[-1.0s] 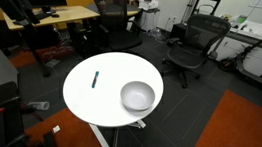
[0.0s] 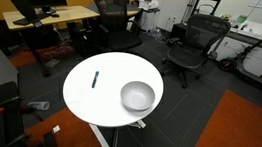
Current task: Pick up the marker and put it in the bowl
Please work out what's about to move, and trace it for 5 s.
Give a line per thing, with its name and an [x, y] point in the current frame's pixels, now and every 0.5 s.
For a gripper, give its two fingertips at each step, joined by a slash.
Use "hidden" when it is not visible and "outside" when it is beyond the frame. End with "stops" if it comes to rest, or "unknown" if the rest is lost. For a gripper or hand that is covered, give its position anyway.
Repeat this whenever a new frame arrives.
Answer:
gripper: [46, 32]/[40, 26] [62, 46]/[50, 41] [74, 59]/[59, 55] [84, 65]/[68, 62] [92, 68]/[76, 66] [97, 71]/[81, 70] [100, 73]/[85, 72] [103, 75]/[88, 74] [101, 76]/[87, 75] [97, 78]/[91, 77] [98, 76]/[95, 76]

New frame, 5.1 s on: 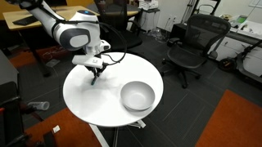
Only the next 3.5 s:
teal and black marker: [97, 76] [107, 65] [118, 62] [125, 68] [130, 77] [133, 84] [136, 97] [137, 99]
gripper: [99, 75]/[96, 75] [109, 64]/[106, 64] [123, 59]/[120, 59] [130, 67]/[128, 66] [134, 77]/[132, 76] [137, 81]/[135, 79] [142, 84]/[136, 80] [145, 83]/[133, 77]

